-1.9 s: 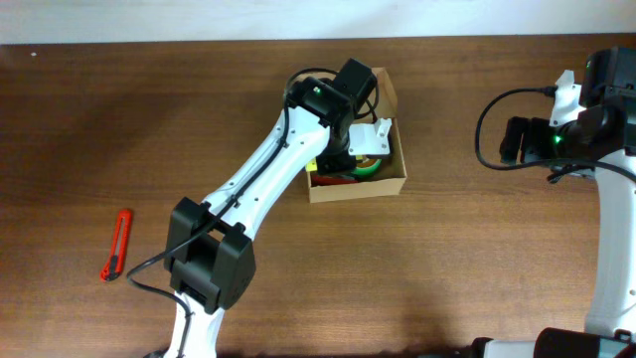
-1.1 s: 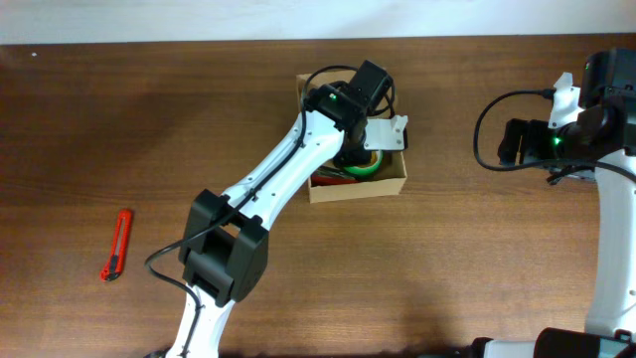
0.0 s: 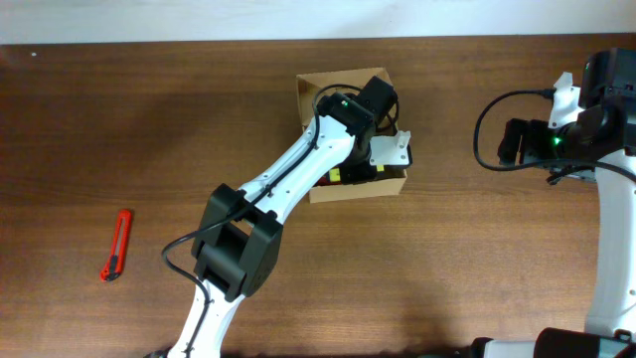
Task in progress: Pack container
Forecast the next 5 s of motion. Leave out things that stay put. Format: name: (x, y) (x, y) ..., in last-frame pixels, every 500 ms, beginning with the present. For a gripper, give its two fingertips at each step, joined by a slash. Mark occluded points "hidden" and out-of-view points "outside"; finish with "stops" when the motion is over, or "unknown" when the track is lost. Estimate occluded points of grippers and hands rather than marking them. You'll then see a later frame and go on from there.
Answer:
orange utility knife: (116, 245) (116, 245) (116, 245) (116, 245) (116, 245) (116, 245) (116, 245) (133, 208) (158, 152) (212, 141) (280, 152)
robot's left gripper: (363, 168)/(364, 174) (364, 163)/(366, 178) (369, 110)/(381, 141) (154, 54)/(199, 70) (129, 213)/(160, 212) (92, 245)/(128, 245) (109, 250)/(139, 250) (126, 241)/(128, 241) (160, 179)/(164, 179) (273, 77)/(276, 82) (348, 143)/(348, 147)

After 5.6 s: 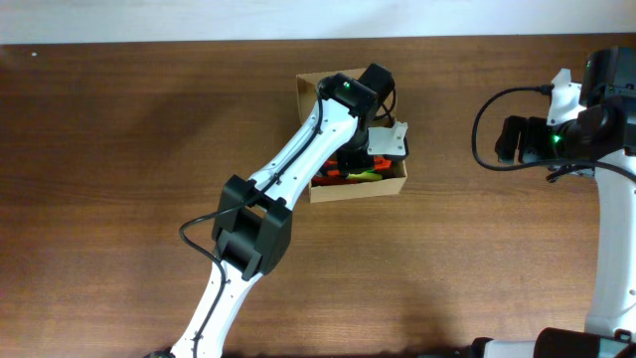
orange utility knife: (357, 164) (349, 167) (340, 167) (340, 167) (340, 167) (340, 167) (337, 166) (334, 164) (331, 163) hidden hidden
cardboard box with hinged lid: (351, 135) (351, 135) (351, 135) (351, 135) (351, 135) (351, 135) (349, 132) (346, 128) (344, 130) (343, 150) (342, 150)
robot's left gripper: (360, 165)/(361, 169) (356, 159)/(360, 183) (342, 91)/(349, 103) (228, 45)/(230, 45) (271, 71)/(271, 71) (272, 97)/(272, 97) (309, 106)/(309, 106) (320, 79)/(320, 79) (341, 55)/(341, 55) (337, 88)/(337, 88) (307, 79)/(307, 79)
robot's right gripper: (497, 147)/(553, 156) (497, 148)/(553, 157) (500, 147)/(551, 155) (470, 115)/(470, 115) (433, 80)/(433, 80) (415, 105)/(415, 105) (394, 110)/(394, 110) (389, 101)/(389, 101) (395, 92)/(395, 92) (400, 82)/(400, 82) (445, 82)/(445, 82)

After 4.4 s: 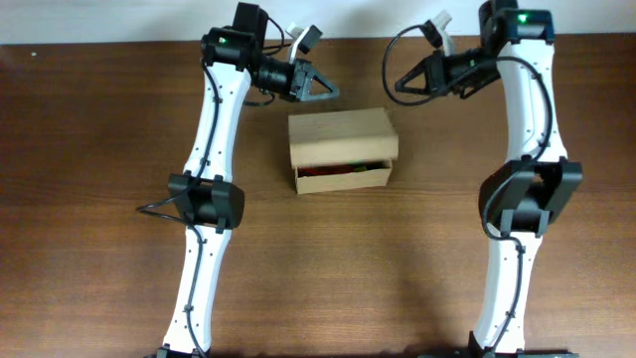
robot's left gripper: (340, 90)/(340, 90) (291, 70)/(291, 70) (308, 112)/(308, 112) (307, 154)/(307, 154) (306, 157)/(306, 157) (306, 157)/(306, 157) (299, 106)/(299, 106) (91, 71)/(102, 71) (71, 86)/(132, 83) stops
robot's right gripper: (396, 87)/(396, 87) (454, 76)/(454, 76) (426, 121)/(426, 121) (425, 132)/(425, 132) (400, 151)/(400, 151) (389, 169)/(389, 169) (391, 111)/(391, 111) (536, 72)/(536, 72) (512, 85)/(564, 92) (512, 85)/(564, 92) (531, 50)/(587, 61)

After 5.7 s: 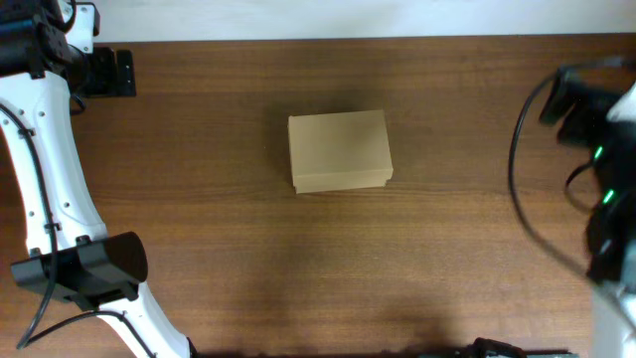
robot's left gripper: (72, 85)/(132, 82) (72, 86)/(132, 83) (72, 86)/(132, 83) (72, 85)/(132, 83) (72, 85)/(132, 83) (78, 68)/(157, 74) (194, 198)/(244, 216) (194, 217)/(245, 236) (192, 222)/(243, 239) (189, 221)/(241, 237) (169, 224)/(224, 231)
robot's right gripper: (560, 70)/(629, 83) (477, 196)/(524, 203) (467, 204)/(512, 210) (461, 210)/(505, 217) stops

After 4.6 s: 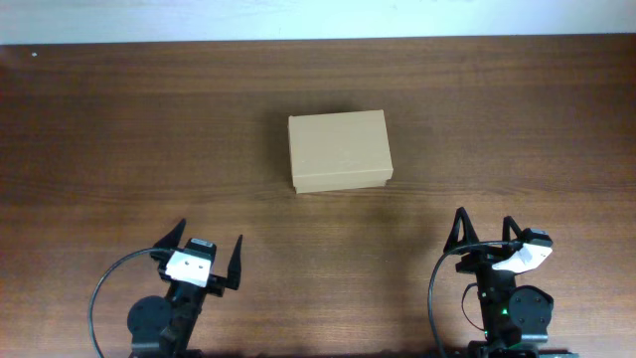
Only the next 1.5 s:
robot's left gripper: (185, 222)/(238, 236) (169, 224)/(224, 231) stops

